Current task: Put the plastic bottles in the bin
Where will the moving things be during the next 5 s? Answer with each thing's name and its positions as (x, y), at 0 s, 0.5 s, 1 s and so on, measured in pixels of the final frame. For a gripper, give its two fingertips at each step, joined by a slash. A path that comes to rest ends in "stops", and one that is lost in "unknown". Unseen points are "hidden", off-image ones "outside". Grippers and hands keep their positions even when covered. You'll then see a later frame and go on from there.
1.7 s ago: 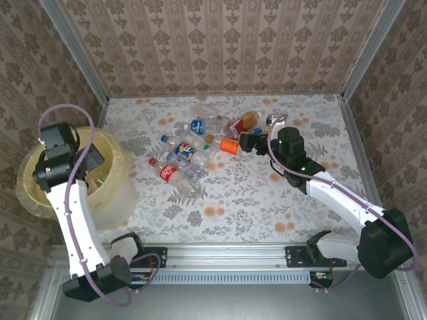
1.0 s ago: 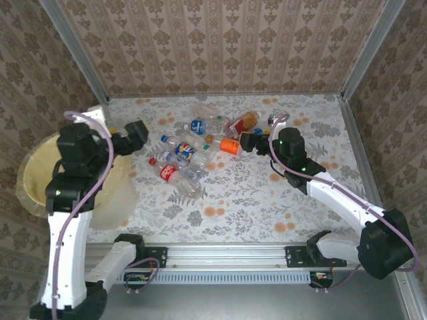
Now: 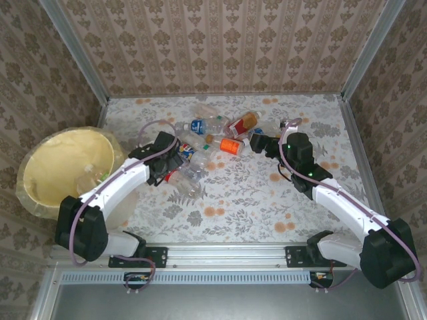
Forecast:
Coca-Cola bottle with red cap: (176, 178) (176, 180) (177, 182) (169, 162) (159, 137) (126, 121) (85, 126) (72, 146) (85, 162) (93, 171) (93, 171)
robot's left gripper: (154, 174)/(173, 161) (157, 177)/(169, 166) (163, 181)/(174, 170) (162, 166)/(172, 159) (158, 124)/(172, 122) (117, 105)/(135, 105) (60, 110)/(80, 105) (59, 146)/(74, 138) (76, 153)/(97, 140) (76, 145)/(102, 129) (96, 131)/(119, 120)
robot's right gripper: (255, 135)/(276, 137) (255, 135)/(276, 138) (256, 137)/(276, 139) (256, 136)/(277, 138) (255, 135)/(275, 137) (255, 132)/(275, 134) (253, 132)/(273, 134) (253, 133)/(273, 134) (250, 134)/(270, 134) (249, 135)/(269, 135) (241, 141)/(260, 141)

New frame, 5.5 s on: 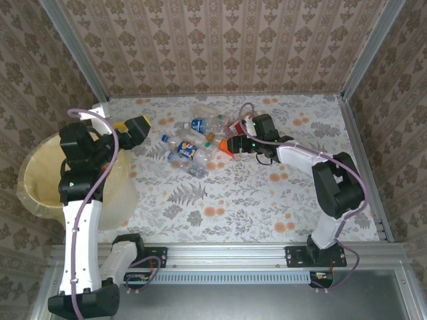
small bottle with orange label: (225, 145) (224, 145) (230, 146) (227, 142) (224, 138) (221, 135) (218, 134) (212, 134) (199, 132) (163, 128) (117, 128)
robot's left gripper: (127, 122)/(146, 117) (129, 124)/(150, 119) (131, 124)/(152, 119) (165, 122)/(185, 121) (202, 126)/(219, 125) (216, 129)/(229, 127) (222, 131)/(230, 130) (218, 131)/(227, 130) (202, 126)/(212, 125) (159, 116)/(174, 116) (103, 115)/(122, 113)
robot's right gripper: (229, 144)/(245, 142) (223, 149)/(238, 145) (228, 152)/(239, 150) (237, 153)/(247, 151) (230, 141)/(239, 138) (218, 145)/(225, 141) (214, 145)/(223, 140) (216, 149)/(231, 138) (229, 143)/(248, 135) (232, 140)/(253, 133) (236, 138)/(257, 133)

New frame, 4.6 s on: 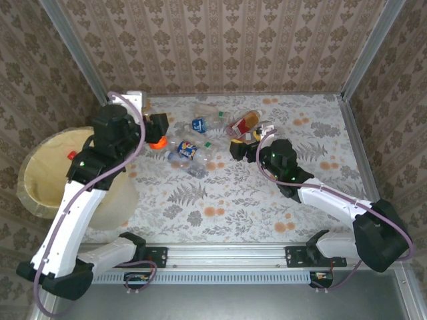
small bottle with orange label: (154, 127) (108, 128) hidden hidden hidden hidden hidden hidden hidden hidden hidden
robot's left gripper: (148, 114)/(164, 115) (86, 120)/(106, 116) (44, 164)/(61, 154) (32, 187)/(54, 170) (34, 183)/(57, 164) (74, 148)/(97, 134) (105, 132)/(130, 121) (108, 132)/(133, 123) stops
robot's right gripper: (233, 139)/(254, 133) (236, 138)/(257, 133) (238, 140)/(259, 135) (236, 137)/(257, 132) (240, 135)/(262, 132) (256, 133)/(277, 135) (262, 130)/(284, 128) (264, 128)/(282, 117) (259, 132)/(273, 121) (265, 155)/(278, 144) (268, 163)/(277, 153)

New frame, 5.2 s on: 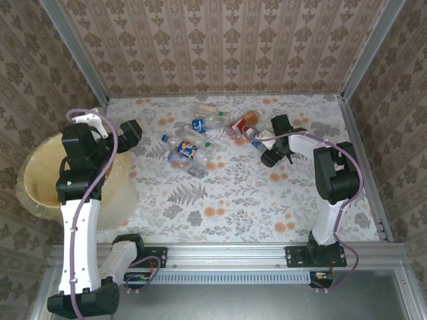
water bottle with blue label and white cap: (261, 143) (260, 136) (254, 133) (245, 131) (236, 130) (227, 129) (219, 128) (209, 127) (195, 124) (167, 123) (136, 123)
robot's left gripper: (111, 132)/(135, 123) (121, 131)/(143, 124) (155, 124)/(175, 124) (200, 130)/(217, 132) (221, 128)/(233, 130) (229, 125)/(235, 126) (222, 124)/(230, 125) (210, 124)/(221, 125) (194, 120)/(206, 121) (173, 114)/(188, 117) (136, 114)/(154, 116)
robot's right gripper: (266, 161)/(275, 151) (263, 152)/(273, 143) (251, 150)/(262, 142) (240, 148)/(251, 141) (223, 151)/(231, 144) (214, 149)/(221, 143) (216, 155)/(228, 142) (232, 147)/(252, 135) (237, 143)/(259, 135) (242, 140)/(264, 135) (244, 138)/(266, 134)

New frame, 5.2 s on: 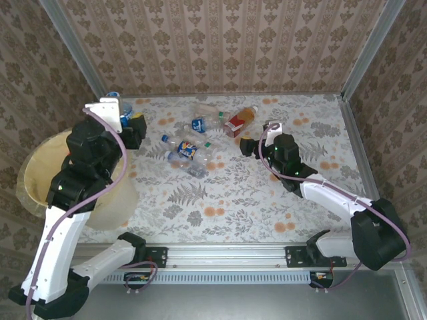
water bottle with blue label and white cap: (123, 123) hidden (90, 167) (101, 174) (103, 175) hidden hidden hidden hidden hidden hidden
amber tea bottle with red label: (240, 121) (240, 121) (240, 121) (240, 121) (240, 121) (240, 121) (240, 121) (240, 121) (241, 121) (245, 121) (253, 120)
robot's left gripper: (118, 114)/(138, 115) (68, 129)/(90, 122) (71, 151)/(90, 141) (77, 150)/(101, 137) (88, 140)/(114, 128) (117, 127)/(143, 121) (123, 125)/(149, 120) (121, 127)/(147, 121) (120, 128)/(146, 122) (120, 128)/(146, 122) (123, 129)/(149, 124)
robot's right gripper: (244, 137)/(267, 134) (246, 135)/(268, 132) (247, 134)/(270, 132) (247, 134)/(269, 133) (248, 133)/(270, 133) (247, 132)/(268, 134) (233, 130)/(253, 134) (226, 122)/(246, 129) (229, 125)/(246, 132) (234, 132)/(250, 137) (244, 135)/(258, 136)

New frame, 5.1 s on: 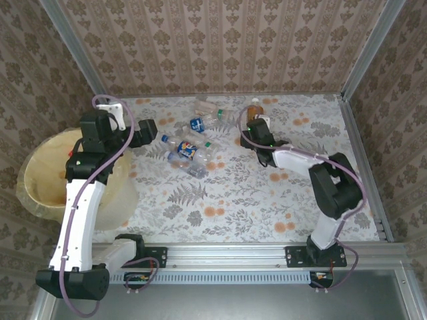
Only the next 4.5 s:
amber tea bottle with red label: (255, 120) (254, 120) (244, 116) (230, 115) (220, 116) (218, 117) (210, 121) (189, 119) (162, 120) (119, 121)
robot's left gripper: (126, 128)/(152, 124) (155, 120)/(177, 120) (194, 120)/(210, 119) (215, 114)/(232, 113) (215, 116)/(234, 114) (215, 117)/(228, 115) (205, 117)/(218, 114) (182, 113)/(195, 110) (152, 112)/(168, 110) (92, 117)/(113, 113)
robot's right gripper: (246, 135)/(260, 137) (246, 138)/(260, 138) (236, 135)/(248, 132) (223, 136)/(234, 131) (216, 139)/(229, 131) (212, 143)/(229, 131) (221, 146)/(241, 130) (242, 132)/(266, 126) (259, 128)/(282, 132) (259, 129)/(281, 134)

